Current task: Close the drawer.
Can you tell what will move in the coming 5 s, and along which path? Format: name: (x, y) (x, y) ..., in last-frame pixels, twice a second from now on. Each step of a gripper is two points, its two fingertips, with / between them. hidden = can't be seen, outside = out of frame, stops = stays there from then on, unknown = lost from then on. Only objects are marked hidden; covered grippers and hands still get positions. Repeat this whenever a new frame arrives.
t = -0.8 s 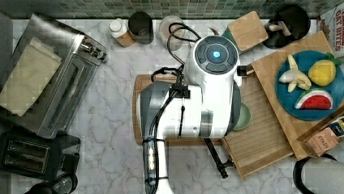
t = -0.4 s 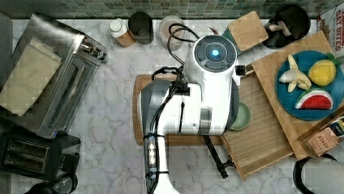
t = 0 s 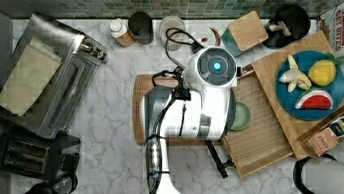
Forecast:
wooden drawer with black handle: (247, 124) (247, 124) (247, 124) (247, 124) (247, 124) (247, 124) (247, 124) (248, 123) (253, 120) (259, 117) (269, 113)
small green bowl: (236, 116) (236, 116) (236, 116) (236, 116) (236, 116) (236, 116) (236, 116) (237, 115) (243, 112) (249, 109) hidden
gripper: (191, 88)/(187, 84) (180, 101)/(175, 99) (174, 109)/(169, 110) (172, 121)/(168, 123) (178, 136)/(174, 137) (181, 138)/(177, 140) (188, 142)/(185, 144) (204, 144)/(200, 146) (210, 143)/(207, 145) (219, 139)/(215, 141) (238, 130)/(234, 132)

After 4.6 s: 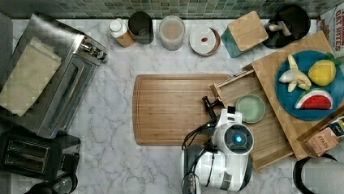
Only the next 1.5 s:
wooden drawer with black handle: (260, 117) (271, 111) (282, 106) (293, 101)
gripper: (222, 137)/(218, 140) (243, 128)/(239, 130) (260, 119)/(255, 121) (260, 119)/(256, 121)

